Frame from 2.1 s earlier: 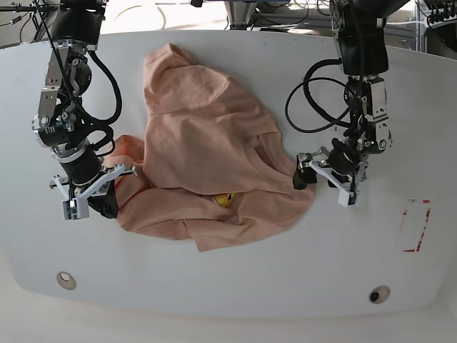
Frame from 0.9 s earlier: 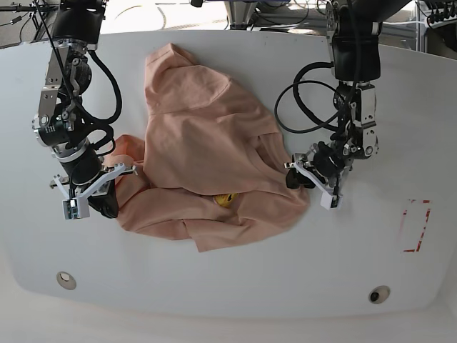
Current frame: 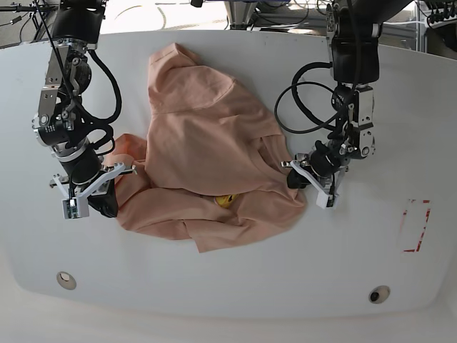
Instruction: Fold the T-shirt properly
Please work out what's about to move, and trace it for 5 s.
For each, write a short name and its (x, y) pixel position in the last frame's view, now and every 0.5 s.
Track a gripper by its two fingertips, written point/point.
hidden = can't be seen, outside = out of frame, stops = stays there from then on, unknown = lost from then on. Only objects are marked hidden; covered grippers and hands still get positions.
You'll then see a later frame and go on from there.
pink T-shirt with emoji print: (209, 159) (209, 159) (214, 163) (228, 189) (260, 222) (266, 249) (263, 267) (250, 270) (226, 266) (172, 260) (149, 252)
robot's left gripper: (297, 185)/(294, 185) (297, 187)/(295, 187) (309, 197)/(306, 197) (338, 250)/(335, 250) (396, 278)/(393, 278) (428, 301)/(425, 301) (436, 317)/(433, 317) (439, 332)/(436, 332) (442, 334)/(433, 336) outside outside
robot's right gripper: (114, 216)/(113, 216) (113, 218)/(112, 218) (109, 242)/(108, 242) (99, 271)/(98, 272) (95, 279)/(94, 279) (90, 299)/(89, 299) (79, 328)/(78, 327) (77, 338)/(76, 337) outside outside outside

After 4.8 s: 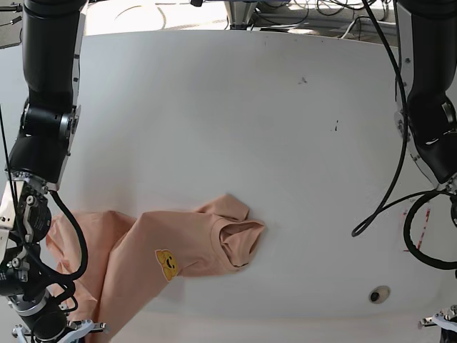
pink T-shirt with emoji print: (149, 257) (150, 247) (152, 243) (155, 241) (158, 238) (158, 237) stops
robot's left gripper: outside (442, 327)/(436, 327) (430, 300)/(392, 302) (397, 285)/(367, 283) (374, 255)/(346, 251) (365, 208)/(333, 202) (326, 204)/(296, 193) (312, 196)/(283, 183) (312, 205)/(283, 191) (302, 226)/(273, 215) (287, 232)/(259, 226)
robot's right gripper: outside (89, 333)/(88, 333) (104, 326)/(104, 326) (109, 309)/(108, 309) (109, 294)/(108, 294) (112, 276)/(112, 277) (105, 280)/(104, 280) (121, 247)/(120, 247) (118, 254)/(118, 254) stops

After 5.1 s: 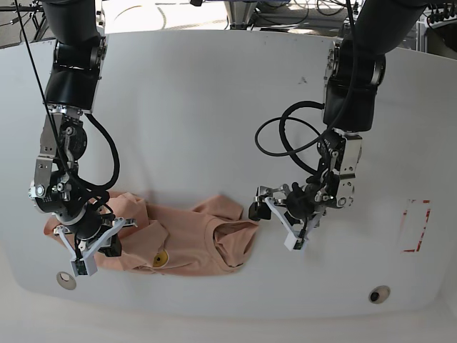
pink T-shirt with emoji print: (155, 235) (155, 235) (155, 235) (154, 235) (154, 235) (154, 232) (179, 220) (204, 217) (231, 247) (253, 299) (249, 299)
robot's left gripper: (283, 229)/(255, 224) (267, 224)/(240, 219) (248, 221)/(221, 216) (237, 221)/(211, 217) (225, 212)/(225, 212) (223, 209)/(223, 208) (274, 225)/(274, 225) (333, 269)/(332, 268) (404, 321)/(403, 321) outside outside
robot's right gripper: (118, 254)/(117, 254) (118, 256)/(118, 256) (119, 256)/(118, 256) (117, 256)/(117, 256) (118, 256)/(118, 256) (118, 265)/(117, 265) (110, 268)/(109, 268) (100, 291)/(99, 291) (85, 340)/(84, 340) outside outside

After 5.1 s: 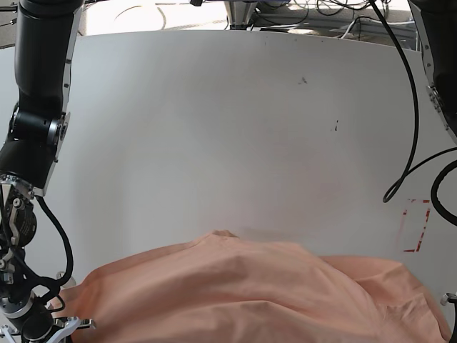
pink T-shirt with emoji print: (248, 299) (249, 229) (257, 204) (263, 182) (267, 171) (272, 163) stops
robot's left gripper: outside (437, 281)/(436, 281) (427, 201)/(426, 201) (417, 150)/(417, 150) (433, 129)/(433, 129) (437, 121)/(437, 121) stops
robot's right gripper: outside (88, 264)/(87, 264) (100, 204)/(99, 204) (115, 152)/(114, 152) (121, 129)/(120, 129) (123, 122)/(122, 122) (126, 121)/(125, 121) (141, 120)/(111, 124) (144, 189)/(114, 189) (180, 233)/(152, 232) (195, 229)/(169, 227)

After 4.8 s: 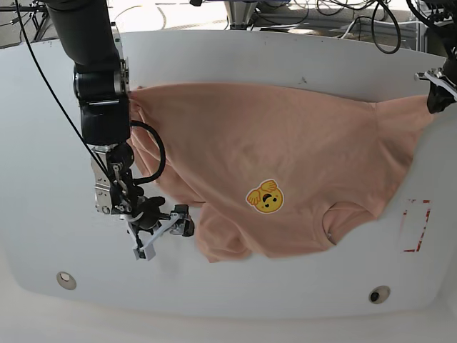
pink T-shirt with emoji print: (273, 161) (273, 161) (273, 161) (273, 161) (262, 168) (237, 191) (230, 243) (239, 296) (262, 298) (257, 257) (252, 216)
robot's left gripper: (435, 117)/(434, 117) (435, 121)/(435, 121) (435, 121)/(434, 121) (434, 121)/(434, 121) (412, 148)/(411, 148) (413, 220)/(413, 220) (440, 318)/(439, 318) outside outside (445, 292)/(444, 292) (435, 205)/(435, 205)
robot's right gripper: (190, 236)/(164, 234) (213, 228)/(187, 225) (225, 226)/(200, 221) (216, 220)/(215, 220) (196, 246)/(195, 246) (154, 275)/(153, 275) (111, 341)/(110, 341) outside outside (83, 272)/(82, 272) (111, 198)/(110, 199)

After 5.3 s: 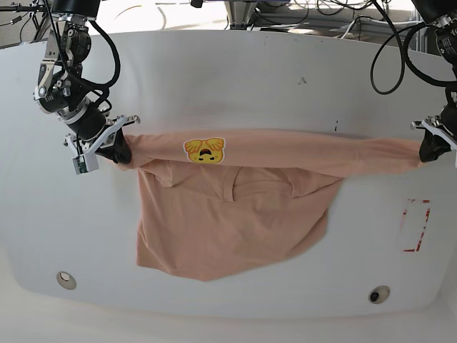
pink T-shirt with emoji print: (248, 191) (247, 182) (246, 174) (246, 171) (246, 171) (246, 171) (246, 171) (246, 171) (246, 174) (250, 183) (252, 195)
robot's left gripper: (427, 168)/(427, 168) (421, 140)/(421, 140) (421, 131)/(421, 130) (420, 125)/(420, 125) (421, 126)/(420, 126) (421, 126)/(420, 126) (421, 126)/(420, 126) (421, 126)/(420, 126) (423, 139)/(422, 139) (430, 170)/(429, 170) outside
robot's right gripper: (126, 166)/(125, 166) (139, 128)/(138, 128) (141, 114)/(138, 114) (148, 111)/(119, 118) (166, 159)/(136, 172) (176, 177)/(149, 186) (190, 174)/(163, 181) (178, 174)/(168, 176) (174, 181)/(173, 182) (173, 211)/(171, 212) (160, 301)/(157, 302)

